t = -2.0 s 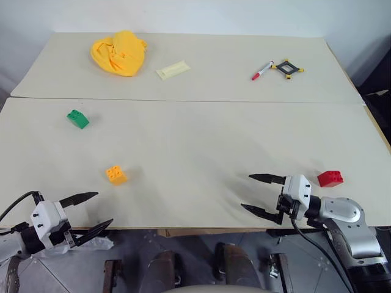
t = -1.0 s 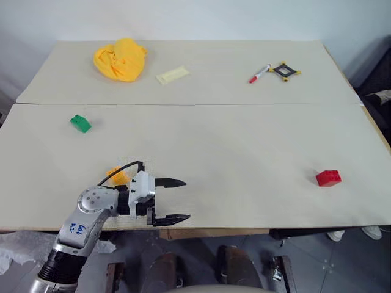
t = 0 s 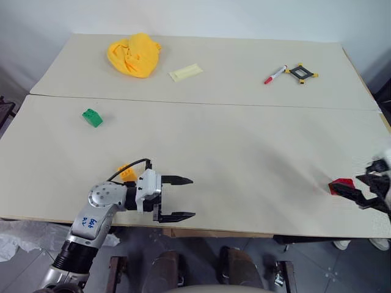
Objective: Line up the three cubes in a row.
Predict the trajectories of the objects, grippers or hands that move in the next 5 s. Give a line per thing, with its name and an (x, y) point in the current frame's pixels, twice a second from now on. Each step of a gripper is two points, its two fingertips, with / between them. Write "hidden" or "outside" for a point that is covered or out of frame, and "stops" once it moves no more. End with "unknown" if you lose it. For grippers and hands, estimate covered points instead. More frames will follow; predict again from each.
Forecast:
red cube brick: (341, 187) (341, 186) (330, 183) (285, 164) (225, 152) (222, 151) (219, 150) (225, 151) stops
green cube brick: (92, 118) (91, 118) (91, 118) (85, 119) (84, 119) (80, 120) (77, 121) (86, 118) (84, 118) (86, 117) (82, 118)
yellow cube brick: (128, 174) (126, 174) (126, 174) (121, 175) (120, 175) (118, 176) (115, 177) (122, 174) (121, 175) stops
left gripper: (194, 182)/(196, 214) (192, 181)/(195, 213) (190, 180)/(194, 212) (186, 179)/(191, 210) (178, 181)/(185, 212) (158, 178)/(171, 207) (122, 186)/(141, 209) (40, 203)/(68, 209) (14, 180)/(45, 171) (39, 142)/(62, 134) (74, 113)/(90, 110)
right gripper: (356, 177)/(329, 185) (340, 180)/(322, 186) (333, 173)/(321, 178) (284, 153)/(278, 163) (220, 143)/(222, 157) (226, 138)/(226, 163) (239, 139)/(237, 171) (255, 155)/(250, 185) (254, 133)/(241, 162) (251, 132)/(238, 161) (246, 132)/(233, 162)

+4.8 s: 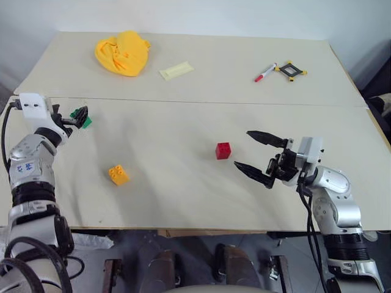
green cube brick: (81, 118) (83, 118) (92, 111) (152, 128) (198, 147) (201, 152) (196, 153) (201, 153) stops
yellow cube brick: (119, 175) (120, 174) (121, 173) (121, 173) (124, 172) (123, 173) (118, 175) (122, 173) (120, 173) (124, 171) (157, 154)
left gripper: (75, 112)/(86, 107) (74, 114)/(95, 115) (84, 110)/(100, 114) (147, 123)/(152, 132) (195, 140)/(196, 152) (164, 143)/(170, 158) (103, 142)/(117, 162) (80, 174)/(99, 190) (102, 172)/(116, 186) (122, 162)/(131, 174) (159, 146)/(162, 158)
right gripper: (246, 132)/(233, 162) (247, 132)/(233, 162) (247, 135)/(233, 164) (273, 140)/(257, 168) (288, 145)/(272, 173) (271, 146)/(257, 176) (244, 143)/(235, 175) (221, 152)/(219, 190) (223, 155)/(220, 192) (232, 153)/(225, 187) (243, 151)/(234, 184)

